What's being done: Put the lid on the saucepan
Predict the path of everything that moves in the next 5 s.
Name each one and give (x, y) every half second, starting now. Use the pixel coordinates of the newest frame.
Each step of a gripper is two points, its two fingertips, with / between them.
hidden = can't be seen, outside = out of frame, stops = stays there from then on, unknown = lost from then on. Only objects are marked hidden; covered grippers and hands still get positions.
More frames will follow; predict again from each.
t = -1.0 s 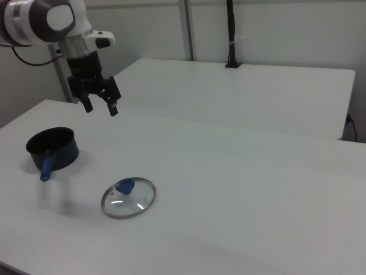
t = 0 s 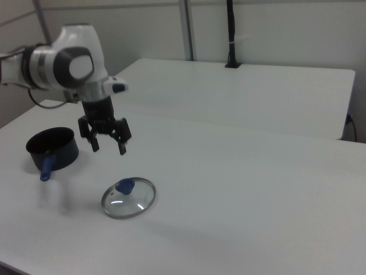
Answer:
glass lid with blue knob: (129, 197) (129, 197) (129, 197) (128, 198) (107, 171) (85, 144) (64, 126) (45, 128) (48, 135) (48, 138) (48, 140)
black robot gripper: (96, 150)/(123, 153) (106, 168)/(130, 171) (114, 183)/(135, 186) (114, 185)/(133, 188) (93, 160)/(111, 162) (71, 134)/(88, 136) (51, 118)/(67, 118) (32, 121)/(47, 121) (35, 128)/(50, 128) (38, 121)/(58, 121) (44, 114)/(69, 116)

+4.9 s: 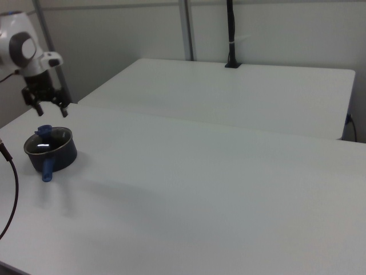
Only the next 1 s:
black robot gripper: (41, 115)/(65, 116) (67, 112)/(92, 116) (93, 110)/(118, 116)

